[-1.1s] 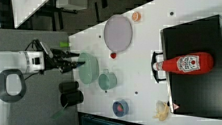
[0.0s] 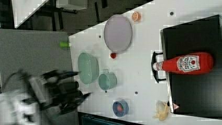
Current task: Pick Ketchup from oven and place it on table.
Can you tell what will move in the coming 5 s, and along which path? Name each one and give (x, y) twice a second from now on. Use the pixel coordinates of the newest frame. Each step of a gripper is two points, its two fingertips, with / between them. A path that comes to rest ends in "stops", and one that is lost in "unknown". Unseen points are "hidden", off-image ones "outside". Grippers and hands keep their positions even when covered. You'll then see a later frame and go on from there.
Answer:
red plush ketchup bottle: (186, 64) (186, 64) (186, 64) (186, 64) (186, 64) (188, 62) (191, 64) (156, 61) (118, 57) (82, 53) (98, 60)
black robot gripper: (80, 72)/(92, 93) (127, 64)/(135, 86) (150, 60)/(155, 81) (162, 58)/(167, 78) (175, 56)/(178, 74) (178, 55)/(181, 71) (180, 58)/(183, 71) (148, 56)/(153, 68) (114, 52)/(121, 64) (81, 49)/(90, 60) (97, 57)/(104, 66)

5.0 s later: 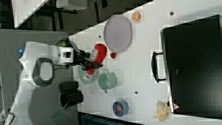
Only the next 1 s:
red plush ketchup bottle: (97, 59) (115, 63) (133, 67)
black robot gripper: (96, 56)/(103, 65) (110, 60)/(117, 70) (125, 63)/(131, 74)

